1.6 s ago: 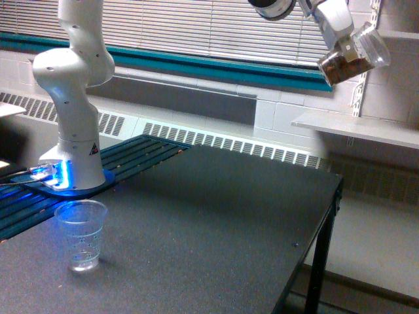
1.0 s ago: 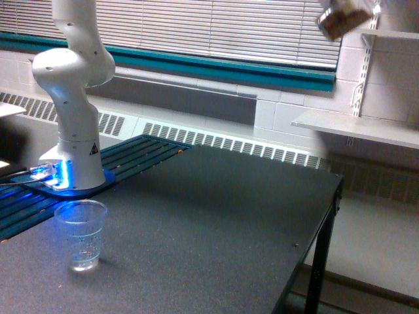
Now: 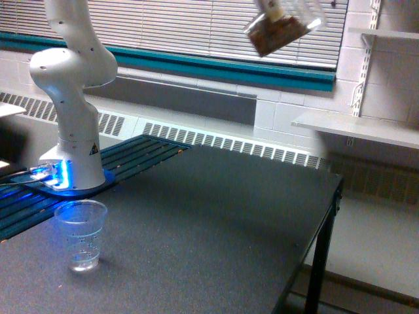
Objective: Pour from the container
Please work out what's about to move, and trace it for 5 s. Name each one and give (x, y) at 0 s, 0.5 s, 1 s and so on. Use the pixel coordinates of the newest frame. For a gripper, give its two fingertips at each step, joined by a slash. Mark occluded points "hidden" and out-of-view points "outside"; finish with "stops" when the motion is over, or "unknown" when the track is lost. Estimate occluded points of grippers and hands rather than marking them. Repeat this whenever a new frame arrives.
clear plastic jar: (285, 23) (229, 35) (178, 49) (149, 66) (124, 80) (101, 87) (78, 93) (64, 101) (55, 110) (46, 120) (40, 130)
brown nuts: (276, 36) (219, 49) (167, 64) (138, 80) (113, 93) (89, 99) (66, 104) (52, 111) (43, 119) (34, 128) (29, 138)
gripper: (280, 32)/(281, 33) (226, 41)/(227, 43) (175, 62)/(177, 63) (147, 77)/(148, 79) (126, 89)/(127, 91) (101, 97)/(103, 98) (76, 101)/(79, 103) (61, 104)/(63, 105) (51, 116)/(53, 118) (45, 125)/(48, 126) (40, 136)/(43, 137)

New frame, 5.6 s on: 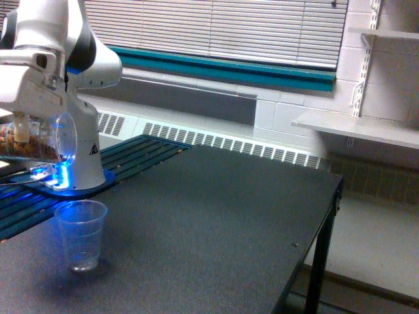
clear plastic jar: (33, 137) (33, 142) (32, 147) (31, 152) (31, 155) (30, 157) (30, 159) (31, 160) (38, 158) (35, 166) (40, 164)
brown nuts: (23, 148) (26, 154) (29, 159) (33, 165) (40, 179) (47, 194) (55, 209) (64, 224) (74, 239) (84, 251) (87, 254)
gripper: (34, 145)/(36, 145) (36, 153)/(38, 153) (33, 156)/(35, 157) (33, 157)/(35, 157) (33, 155)/(35, 156) (36, 157)/(37, 157) (31, 159)/(32, 160) (33, 161)/(34, 161) (40, 159)/(41, 159) (36, 170)/(37, 170) (42, 166)/(43, 166)

